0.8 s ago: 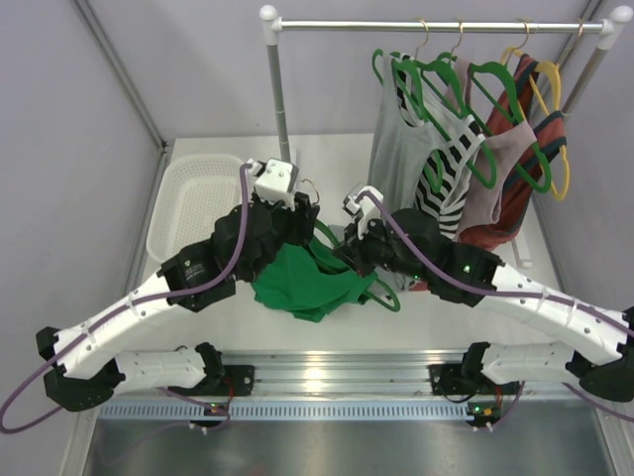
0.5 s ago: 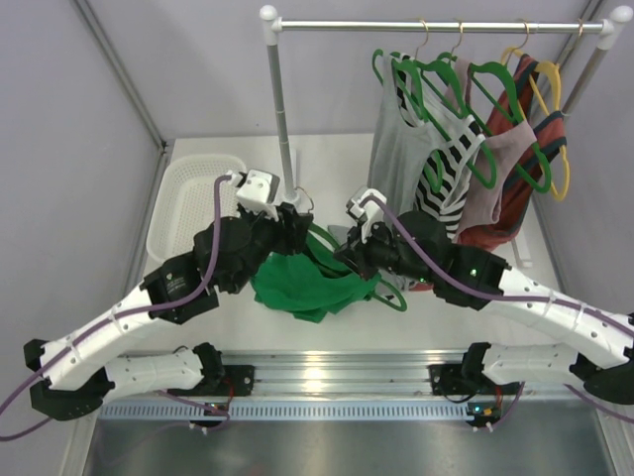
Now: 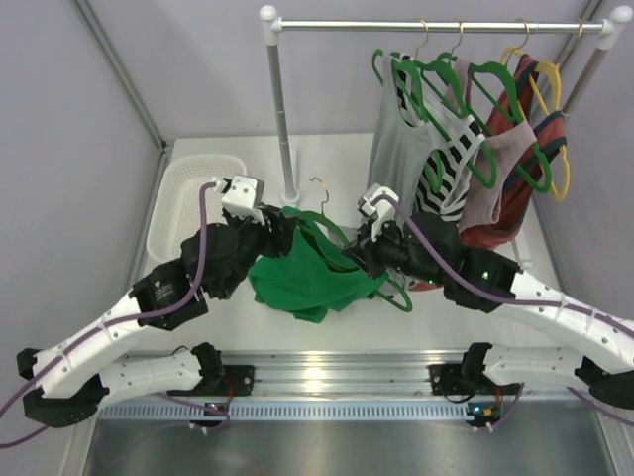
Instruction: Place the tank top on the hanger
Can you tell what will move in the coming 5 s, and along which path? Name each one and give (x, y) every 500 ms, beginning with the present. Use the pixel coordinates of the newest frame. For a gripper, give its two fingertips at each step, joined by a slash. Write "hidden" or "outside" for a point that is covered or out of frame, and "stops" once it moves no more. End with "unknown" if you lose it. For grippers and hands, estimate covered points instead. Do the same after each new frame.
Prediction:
green tank top: (315, 272) (317, 272) (318, 273) (319, 273) (321, 272) (325, 268) (331, 256) (342, 223) (350, 191) (348, 180) (345, 172)
green plastic hanger with metal hook: (332, 249) (339, 248) (342, 249) (343, 249) (346, 247) (351, 242) (362, 225) (373, 180) (376, 136) (366, 117) (362, 107)
robot's left gripper: (272, 210)/(295, 216) (258, 217)/(279, 220) (280, 214)/(294, 220) (290, 211)/(301, 218) (297, 215)/(298, 216) (284, 206)/(284, 206) (275, 197)/(276, 197) (265, 179)/(279, 181) (256, 167)/(271, 171) stops
robot's right gripper: (343, 248)/(343, 248) (352, 248)/(353, 248) (356, 249)/(356, 249) (357, 249)/(358, 248) (359, 248)/(359, 248) (365, 244)/(365, 244) (375, 234)/(375, 234) (385, 187)/(385, 187) (382, 130)/(383, 130) (371, 113)/(371, 112) (367, 104)/(367, 103)

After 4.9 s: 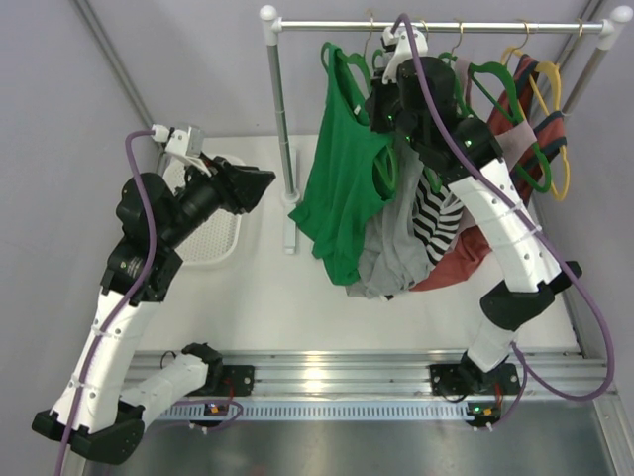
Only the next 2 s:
robot's left gripper: (257, 168)/(272, 172) (258, 170)/(273, 174) (259, 173)/(274, 176) (262, 180)/(277, 184) (265, 203)/(279, 205)
robot's right gripper: (367, 104)/(368, 103) (363, 106)/(363, 106) (366, 99)/(375, 98) (394, 127)/(410, 125) (438, 217)/(459, 215)

